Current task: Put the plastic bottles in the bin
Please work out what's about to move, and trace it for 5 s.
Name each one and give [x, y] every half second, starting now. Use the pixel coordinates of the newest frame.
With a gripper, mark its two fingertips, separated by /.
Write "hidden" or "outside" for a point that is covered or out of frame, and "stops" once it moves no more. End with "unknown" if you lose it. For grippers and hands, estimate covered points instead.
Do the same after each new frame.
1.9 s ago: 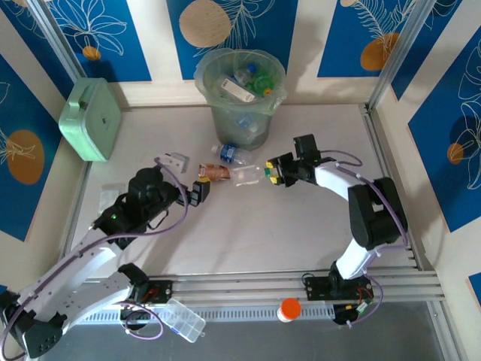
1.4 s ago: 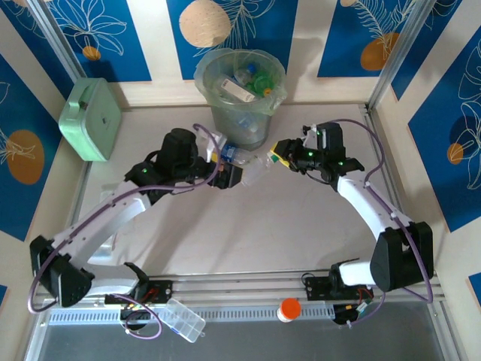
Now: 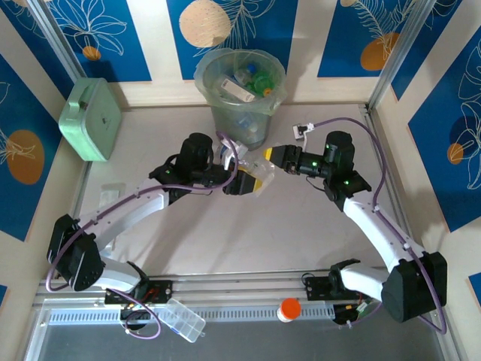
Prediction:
clear bottle with green cap: [263, 171] [261, 122] [257, 82] [251, 79] [249, 81] [253, 86] [249, 88] [245, 90] [242, 92] [242, 96] [244, 101]
green bottle with blue cap: [261, 81] [261, 81] [261, 81] [262, 83] [265, 83] [263, 81] [262, 80] [260, 78] [258, 77] [253, 79] [250, 82]
robot's left gripper: [255, 179]/[261, 184] [212, 154]/[232, 169] [180, 166]/[206, 178] [178, 165]/[204, 178] [180, 165]/[206, 178] [179, 165]/[206, 178] [178, 165]/[205, 178] [176, 164]/[204, 177] stops
robot's right gripper: [264, 153]/[267, 155] [269, 123]/[273, 125] [268, 53]/[274, 58] [257, 60]/[262, 65] [248, 62]/[262, 69] [262, 47]/[275, 52] [254, 69]/[261, 70] [247, 79]/[254, 79] [270, 56]/[287, 60] [276, 83]/[289, 88] [285, 81]/[286, 81]

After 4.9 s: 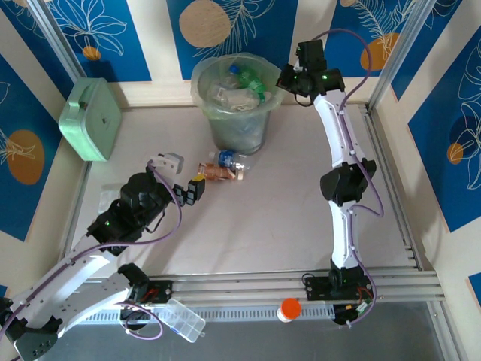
clear bottle with green cap: [242, 99] [253, 107] [265, 114] [274, 128] [277, 133] stops
brown labelled bottle: [220, 173] [221, 190] [226, 206] [235, 220] [249, 228] [257, 224] [253, 213] [243, 189] [246, 173] [272, 137] [309, 98]
clear bottle with blue label: [230, 160] [227, 170] [226, 176] [227, 175] [228, 171] [228, 172] [227, 174] [227, 174] hidden hidden [228, 174]
translucent bin with green liner: [238, 102] [255, 112] [278, 121] [290, 133] [293, 139] stops
green bottle with blue cap: [250, 80] [270, 94] [298, 111] [311, 128] [314, 134] stops
robot's left gripper: [173, 163]/[201, 175] [172, 163]/[200, 175] [177, 187]/[204, 193] [192, 196]/[218, 205] [228, 218]/[247, 235] [240, 228]/[251, 238] [234, 220]/[245, 231] [233, 192]/[243, 205] [244, 177]/[253, 190] [232, 163]/[252, 184] [192, 158]/[220, 176]
robot's right gripper: [284, 81]/[284, 82] [293, 102]/[294, 102] [306, 120]/[306, 120] [314, 146]/[315, 146] [315, 141]/[337, 154] [321, 146]/[343, 157] [325, 151]/[346, 157] [281, 158]/[293, 151] [236, 173]/[242, 162] [253, 143]/[259, 138] [298, 96]/[309, 96]

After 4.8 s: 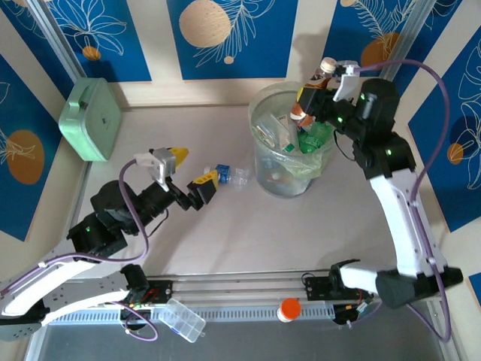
brown labelled bottle: [312, 93] [303, 108] [297, 108] [295, 109] [292, 111] stops
robot's left gripper: [191, 152]/[218, 171] [193, 164]/[221, 182] [189, 164]/[218, 181] [187, 163]/[217, 180] [188, 164]/[217, 180] [181, 157]/[211, 163] [183, 176]/[202, 156] [197, 176]/[211, 156] [204, 180]/[212, 166] [209, 176]/[213, 168] [206, 171]/[210, 165]
robot's right gripper: [302, 90]/[312, 90] [297, 110]/[308, 108] [291, 118]/[312, 113] [297, 108]/[315, 105] [289, 107]/[296, 105] [291, 102]/[309, 100] [319, 138]/[335, 143] [330, 157]/[344, 163] [331, 159]/[344, 165] [327, 160]/[341, 165] [323, 160]/[337, 165]

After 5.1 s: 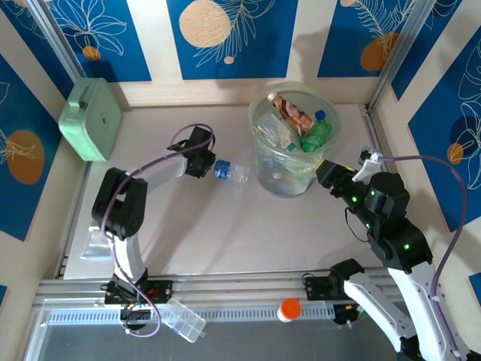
clear bottle with blue label: [228, 171] [216, 162] [217, 168] [223, 179] [222, 181] [235, 170] [267, 140] [300, 120] [314, 129] [314, 136] [316, 137]
robot's left gripper: [204, 168]/[208, 162] [185, 140]/[192, 136] [205, 132]/[210, 133] [213, 140]/[216, 144] [215, 142]/[218, 146] [215, 142]/[218, 147] [179, 132]/[196, 143] [181, 151]/[201, 159] [180, 150]/[201, 159] [179, 150]/[200, 158] [176, 149]/[197, 157]
robot's right gripper: [322, 160]/[336, 164] [303, 160]/[320, 156] [269, 158]/[290, 144] [229, 178]/[244, 162] [214, 181]/[222, 170] [214, 180]/[219, 173] [248, 149]/[257, 144] [305, 101]/[318, 108] [314, 122]/[326, 130] [307, 120]/[326, 132] [324, 110]/[338, 118]

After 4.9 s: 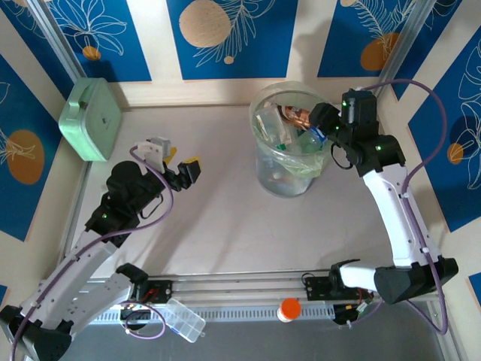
clear bottle with green cap: [271, 128] [270, 128] [269, 129] [268, 130] [268, 130] [268, 130] [265, 128] [257, 123] [253, 120] stops
brown labelled bottle: [292, 116] [293, 116] [292, 117] [289, 124] [289, 124] [289, 124] [286, 122] [278, 117] [273, 114] stops
clear bottle with blue label: [316, 137] [316, 138] [316, 138] [316, 138] [316, 138] [316, 138] [312, 134] [303, 129] [298, 126] stops
translucent bin with green liner: [294, 138] [294, 138] [294, 138] [294, 138] [294, 138] [294, 138] [291, 136] [283, 132] [278, 130] stops
green bottle with blue cap: [315, 135] [315, 135] [315, 135] [315, 135] [315, 134] [315, 134] [311, 131] [303, 126] [298, 123] stops
robot's left gripper: [177, 149]/[198, 157] [174, 149]/[196, 156] [174, 149]/[196, 156] [171, 150]/[198, 159] [148, 148]/[179, 152] [148, 158]/[178, 163] [132, 180]/[159, 181] [138, 180]/[165, 180] [146, 171]/[171, 174] stops
robot's right gripper: [319, 113]/[335, 124] [318, 108]/[328, 111] [312, 115]/[322, 117] [306, 105]/[340, 108] [355, 147]/[384, 163] [341, 177]/[368, 188] [319, 169]/[344, 172] [308, 167]/[332, 167] [304, 167]/[328, 166] stops

